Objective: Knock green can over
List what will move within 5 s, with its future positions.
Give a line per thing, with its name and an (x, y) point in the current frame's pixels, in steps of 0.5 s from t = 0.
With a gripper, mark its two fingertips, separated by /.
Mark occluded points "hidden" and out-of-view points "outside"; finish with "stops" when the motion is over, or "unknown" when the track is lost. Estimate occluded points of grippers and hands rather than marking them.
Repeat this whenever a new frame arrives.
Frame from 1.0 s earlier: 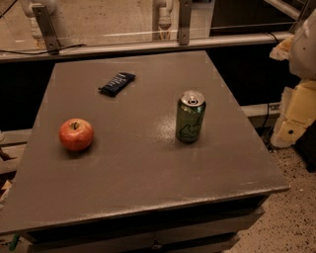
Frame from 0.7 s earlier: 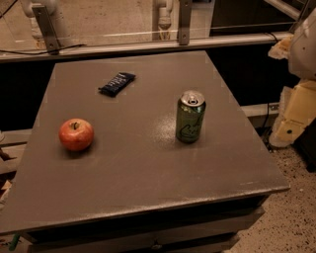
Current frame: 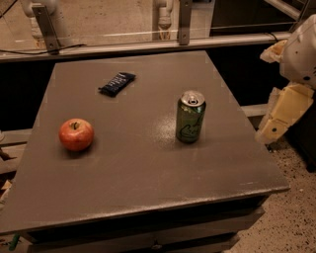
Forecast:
green soda can: (191, 117) (191, 117) (191, 117) (191, 117) (191, 117) (191, 117) (191, 117) (190, 115) (195, 111) (203, 114) (207, 120)
robot gripper: (260, 138)/(262, 57) (255, 138)/(258, 58) (239, 138)/(241, 62) (219, 139)/(221, 68) (207, 141)/(212, 74) (196, 138)/(202, 82) (183, 127)/(190, 95) (182, 122)/(188, 97) (186, 120)/(191, 93) (196, 124)/(197, 97) (200, 131)/(200, 105)

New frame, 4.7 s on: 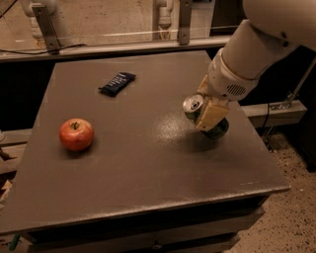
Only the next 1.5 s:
green soda can: (205, 116) (208, 121) (203, 127) (197, 130)
robot gripper: (198, 126)/(198, 100) (201, 134)/(201, 108) (202, 144)/(197, 103) (202, 152)/(194, 96)

